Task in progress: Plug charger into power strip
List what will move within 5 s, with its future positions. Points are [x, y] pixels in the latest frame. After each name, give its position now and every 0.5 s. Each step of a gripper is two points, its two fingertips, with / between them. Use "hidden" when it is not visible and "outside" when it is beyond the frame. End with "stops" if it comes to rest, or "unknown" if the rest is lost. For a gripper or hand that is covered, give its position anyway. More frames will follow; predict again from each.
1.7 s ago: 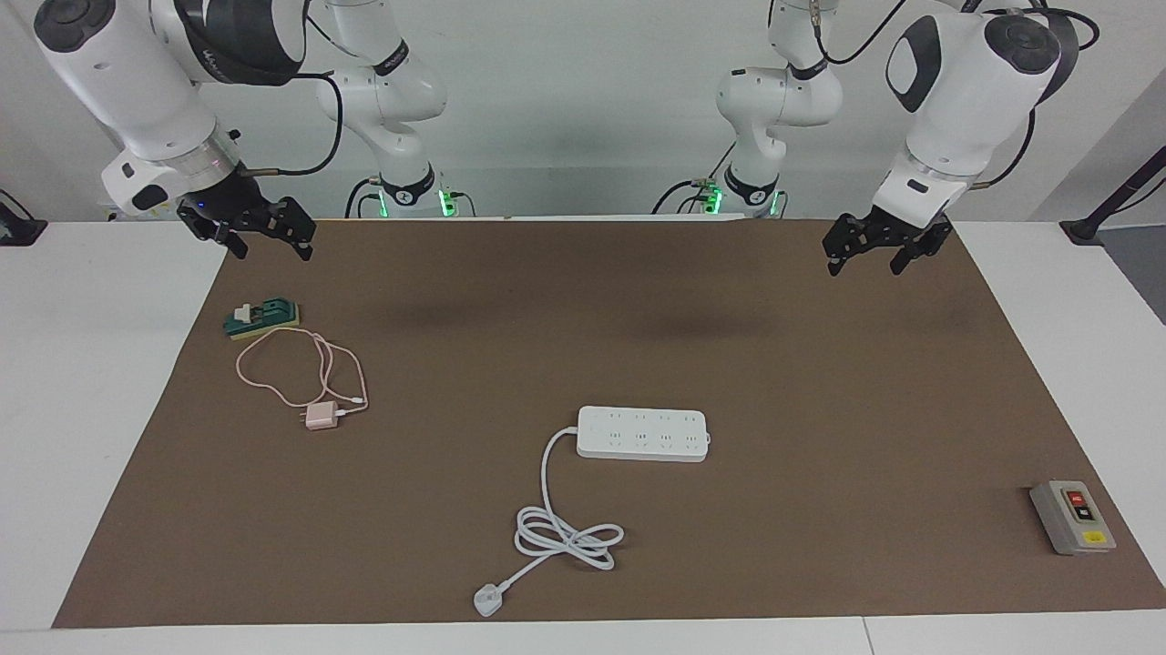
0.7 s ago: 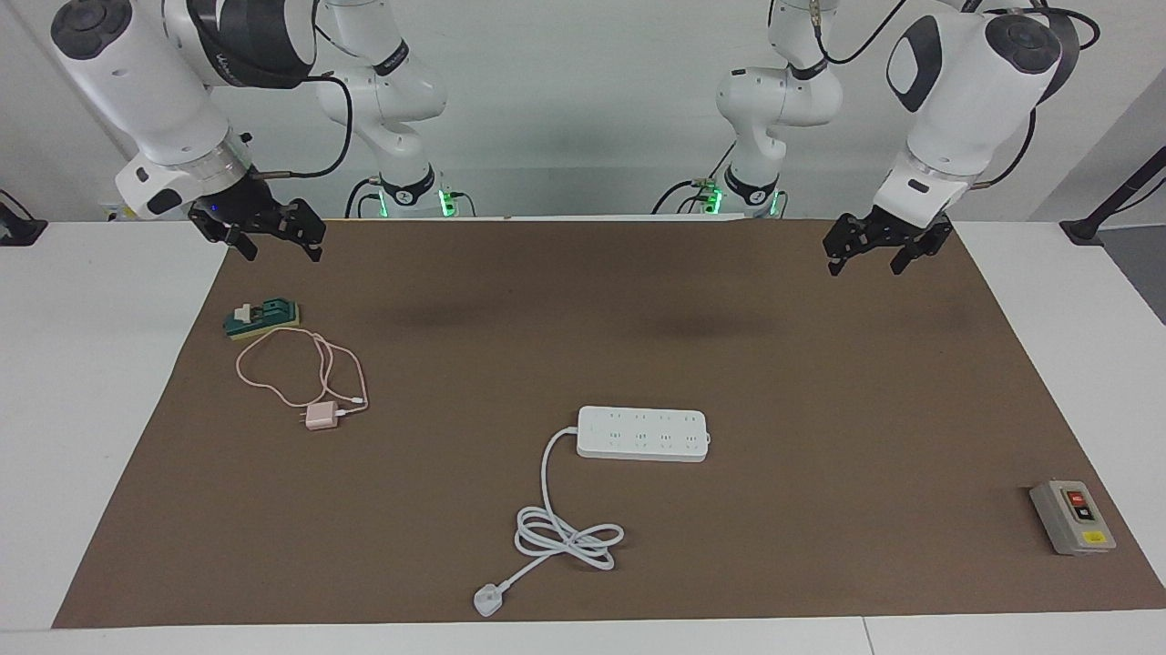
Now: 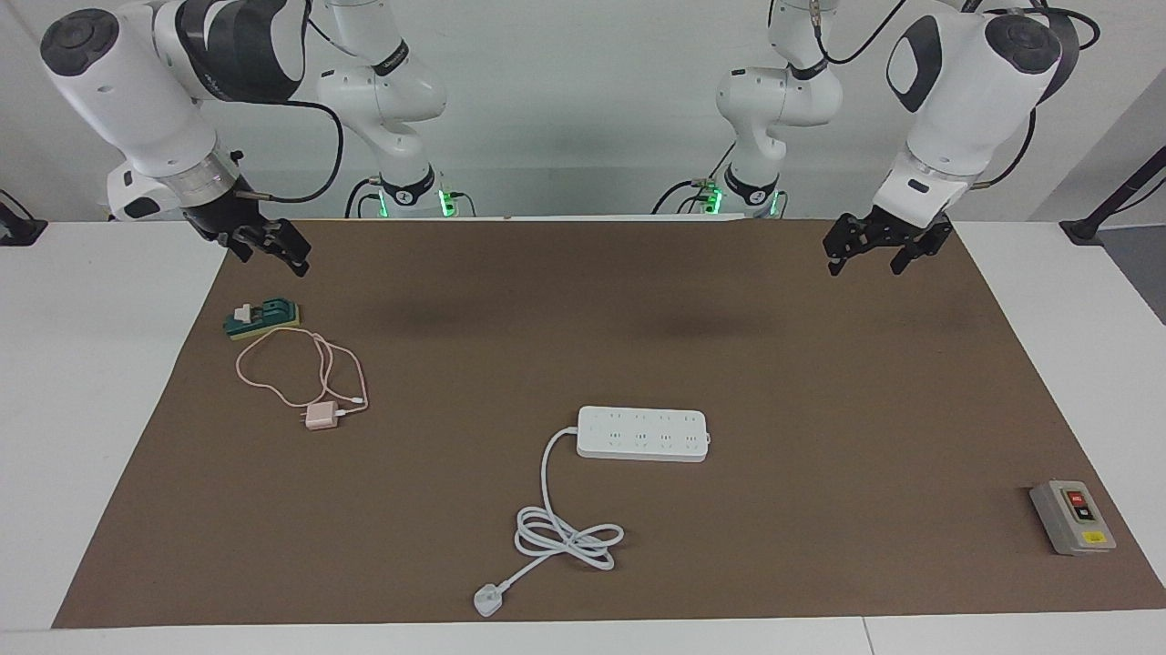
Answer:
robot's right gripper: [249, 258]/[302, 271] [271, 280]/[307, 312] [302, 315]/[316, 359] [310, 344]/[314, 391] [311, 370]/[309, 417] [294, 374]/[290, 421] [303, 381]/[295, 427] [317, 379]/[307, 425] [327, 381]/[323, 426] [324, 386]/[326, 427] [318, 387]/[319, 429]

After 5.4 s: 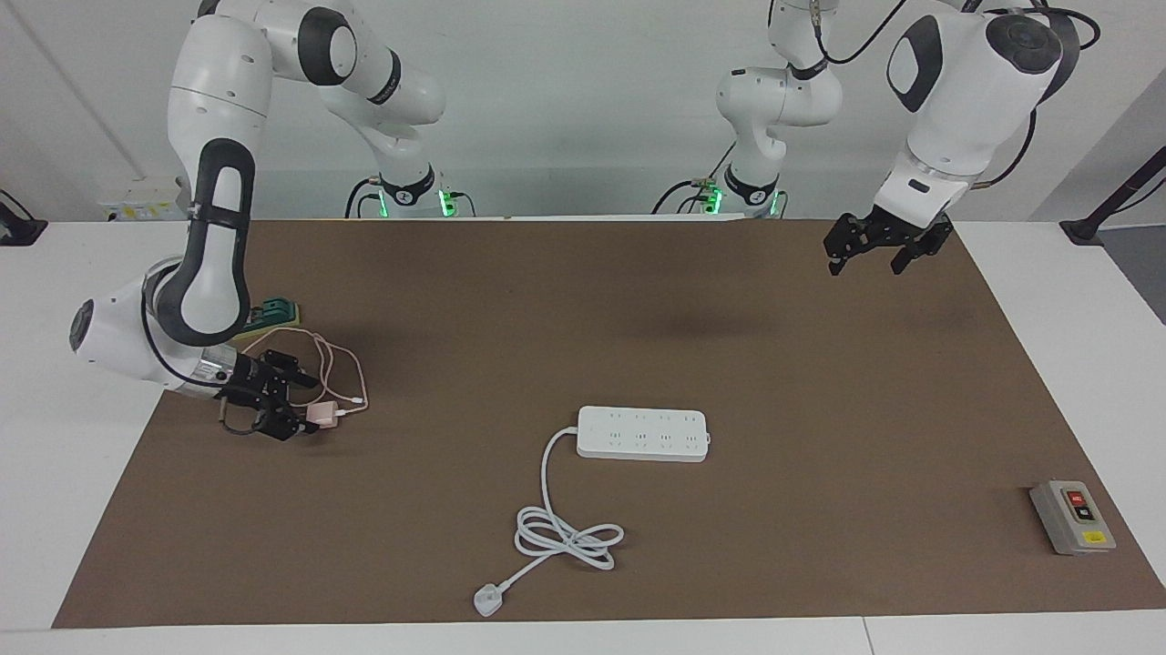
pink charger with cable: [321, 415] [321, 411] [327, 406] [348, 403] [407, 385] [483, 357] [546, 334] [585, 310] [594, 301] stops
robot's left gripper: [837, 269]/[895, 267] [837, 268]/[894, 266] [837, 268]/[894, 266] [837, 268]/[895, 266] [839, 268]/[896, 266] [855, 269]/[912, 266] [853, 266]/[908, 267] [808, 286]/[852, 295] [785, 285]/[830, 300] [763, 275]/[808, 300] [723, 272]/[746, 300]
robot's right gripper: [316, 387]/[316, 429] [319, 392]/[319, 427] [324, 401]/[325, 422] [340, 399]/[340, 422] [406, 380]/[407, 405] [487, 350]/[488, 375] [551, 334]/[552, 358] [588, 299]/[589, 323] [596, 293]/[598, 316] stops

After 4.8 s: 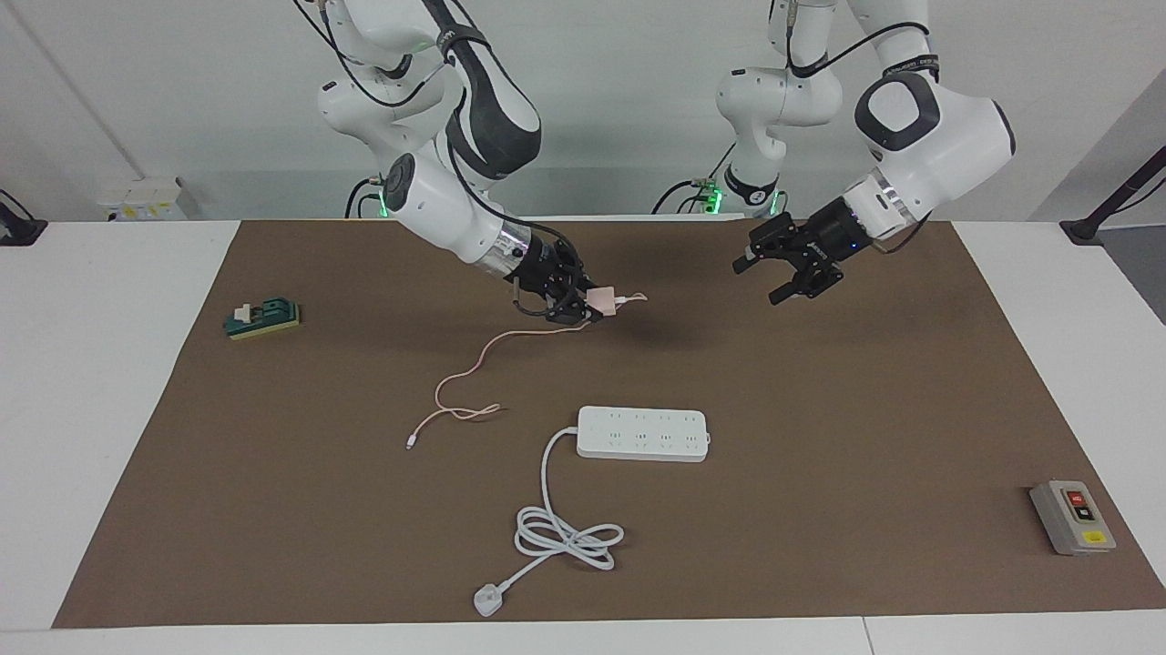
pink charger with cable: [599, 300] [598, 303] [602, 299] [607, 297] [609, 299] [609, 301] [609, 305] [612, 307] [612, 309] [612, 308] [626, 307]
robot's left gripper: [738, 270]/[771, 298] [707, 280]/[721, 307] [657, 279]/[664, 310] [642, 299]/[648, 328] [639, 294]/[643, 325] [637, 294]/[641, 323] [625, 289]/[629, 319] [616, 291]/[621, 320] [613, 293]/[618, 318] [612, 303]/[614, 314] [615, 304]/[618, 315]

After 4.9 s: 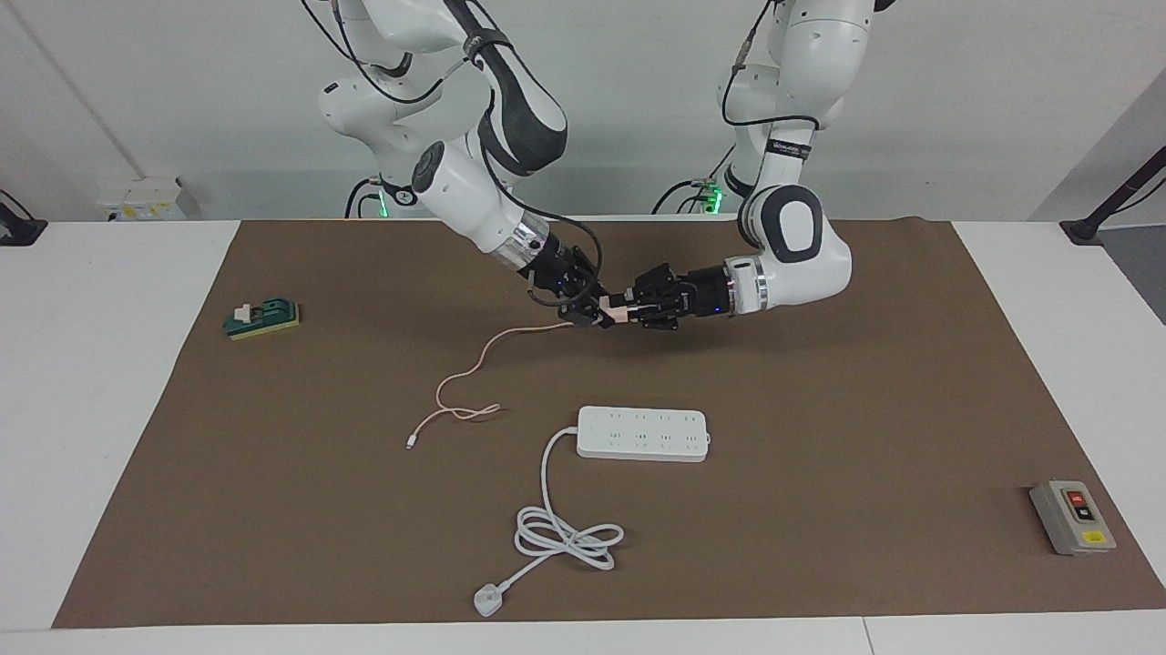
pink charger with cable: [614, 309] [696, 294] [765, 287] [799, 292] [798, 304] [782, 323] [750, 362] [726, 392] [710, 403] [700, 408] [700, 413]
robot's left gripper: [613, 304]/[616, 316] [697, 304]/[706, 311] [770, 277]/[786, 278] [798, 294]/[810, 287] [810, 299]/[816, 287] [773, 338]/[772, 323] [734, 385]/[733, 368] [729, 402]/[727, 385] [712, 410]/[711, 393] [702, 417]/[701, 400] [702, 421]/[700, 404]
robot's right gripper: [610, 304]/[610, 324] [608, 292]/[609, 330] [588, 298]/[599, 332] [472, 321]/[502, 344] [356, 308]/[404, 313] [311, 291]/[365, 293] [293, 289]/[349, 290] [241, 278]/[297, 282] [229, 279]/[289, 280] stops

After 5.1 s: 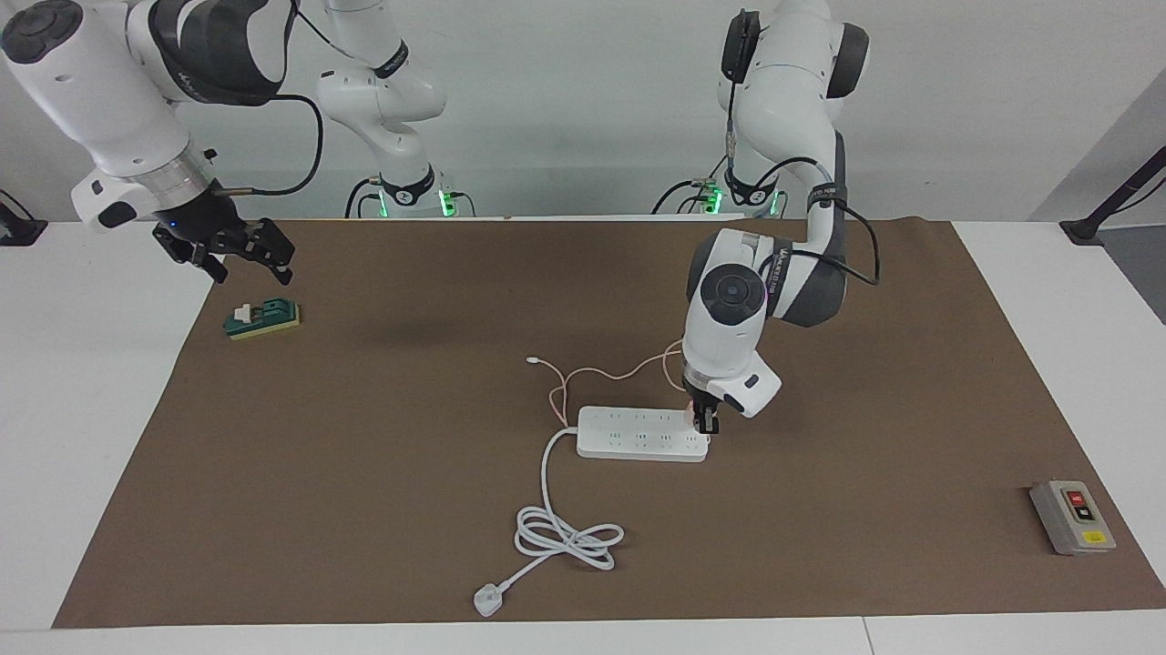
robot's left gripper: [701, 421]/[700, 404] [697, 420]/[695, 403] [697, 420]/[696, 403] [698, 420]/[696, 403] [696, 419]/[695, 402] [694, 418]/[693, 402] [693, 419]/[692, 403] [686, 424]/[686, 409] [687, 424]/[686, 409] [713, 429]/[711, 394] [735, 402]/[738, 356]

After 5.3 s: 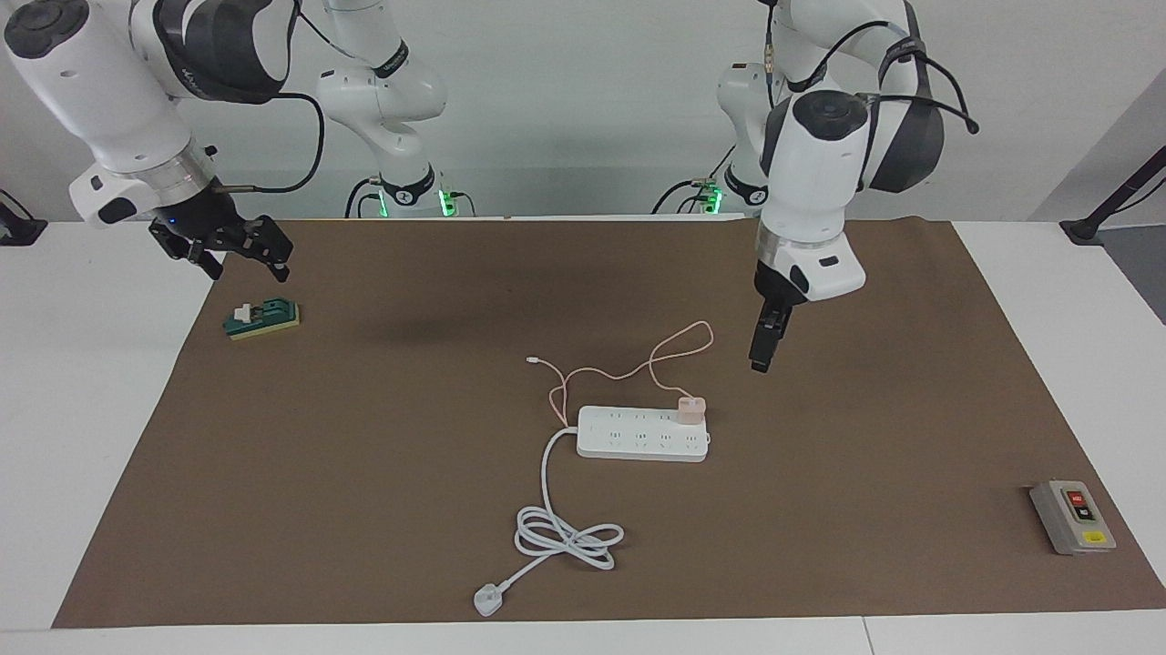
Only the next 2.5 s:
robot's left gripper: [763, 367]/[778, 325] [841, 287]/[889, 266] [882, 234]/[945, 231] [917, 211]/[976, 204] [910, 215]/[970, 209] [910, 222]/[971, 215]

